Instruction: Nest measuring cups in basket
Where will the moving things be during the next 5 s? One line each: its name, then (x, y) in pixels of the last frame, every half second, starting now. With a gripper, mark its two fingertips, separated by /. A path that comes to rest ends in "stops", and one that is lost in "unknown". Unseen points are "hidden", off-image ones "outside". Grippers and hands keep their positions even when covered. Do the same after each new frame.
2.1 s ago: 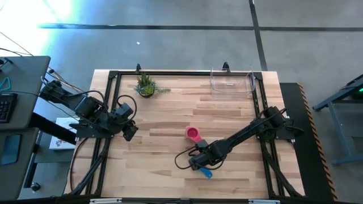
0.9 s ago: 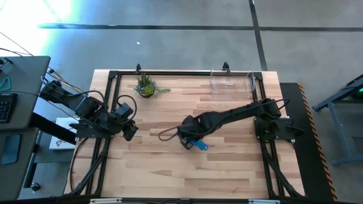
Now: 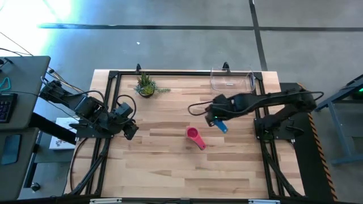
blue measuring cup: (218, 122) (206, 132) (198, 137) stops
robot's left gripper: (136, 125)/(138, 127) (137, 124)/(139, 126) (138, 125)/(140, 127) (138, 125)/(140, 127) (138, 125)/(140, 127) (138, 125)/(140, 127) (138, 125)/(140, 127) (138, 125)/(140, 127) (138, 125)/(140, 127) (136, 122)/(138, 124) (131, 111)/(132, 114)
robot's right gripper: (217, 114)/(217, 114) (207, 124)/(207, 124) (199, 130)/(199, 130) (197, 130)/(197, 130) (197, 131)/(197, 131) (197, 131)/(197, 131) (196, 131)/(196, 131) (196, 131)/(196, 131) (194, 131)/(197, 130) (190, 130)/(192, 130) (180, 137)/(182, 136)

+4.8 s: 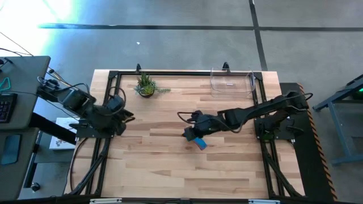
robot's left gripper: (134, 115)/(135, 118) (132, 112)/(132, 115) (134, 116)/(134, 118) (140, 129)/(139, 131) (140, 133)/(139, 135) stops
robot's right gripper: (183, 135)/(185, 134) (180, 138)/(182, 137) (180, 138)/(181, 138) (180, 139)/(182, 139) (180, 143)/(182, 142) (176, 141)/(177, 139) (194, 123)/(196, 120) (201, 135)/(203, 133) (198, 139)/(201, 136) (197, 141)/(205, 133) (195, 146)/(205, 134)

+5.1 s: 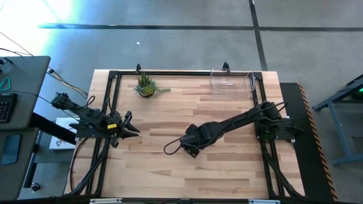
robot's right gripper: (195, 147)/(205, 135) (194, 148)/(203, 137) (195, 145)/(204, 136) (195, 145)/(203, 137) (196, 145)/(202, 139) (197, 144)/(201, 140) (197, 145)/(201, 141) (197, 144)/(201, 141) (196, 144)/(201, 139) (193, 142)/(199, 137) (194, 142)/(197, 139)

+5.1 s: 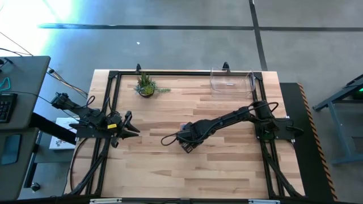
blue measuring cup: (191, 134) (190, 133) (190, 133) (190, 133) (192, 134) (193, 135) (193, 135) (192, 135) (192, 134) (194, 131) (199, 119)
robot's right gripper: (194, 142)/(197, 139) (192, 142)/(196, 139) (191, 141)/(195, 138) (192, 142)/(195, 140) (193, 143)/(199, 139) (196, 143)/(200, 139) (196, 141)/(200, 138) (195, 142)/(199, 139) (194, 141)/(198, 138) (195, 137)/(199, 134) (199, 126)/(203, 124)

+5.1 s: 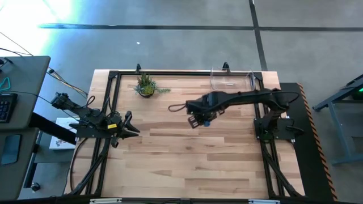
blue measuring cup: (200, 117) (213, 94) (224, 78) (231, 70) (230, 76) (229, 82) stops
pink measuring cup: hidden (218, 86) (223, 79) (231, 71) (229, 77) (229, 83) stops
coral orange measuring cup: hidden (217, 86) (223, 80) (230, 72) (229, 78) (228, 83) (228, 85) stops
robot's right gripper: (201, 123)/(205, 120) (212, 100)/(217, 98) (227, 83)/(231, 81) (232, 78)/(236, 76) (231, 82)/(234, 79) (231, 90)/(234, 87) (231, 92)/(234, 89) (231, 93)/(237, 88) (224, 83)/(231, 78) (200, 95)/(206, 88) (204, 114)/(206, 105)

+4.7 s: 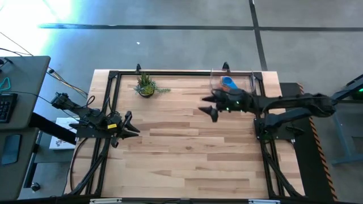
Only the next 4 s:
robot's right gripper: (198, 106)/(202, 98) (213, 117)/(213, 108) (222, 120)/(221, 111) (224, 121)/(225, 111) stops

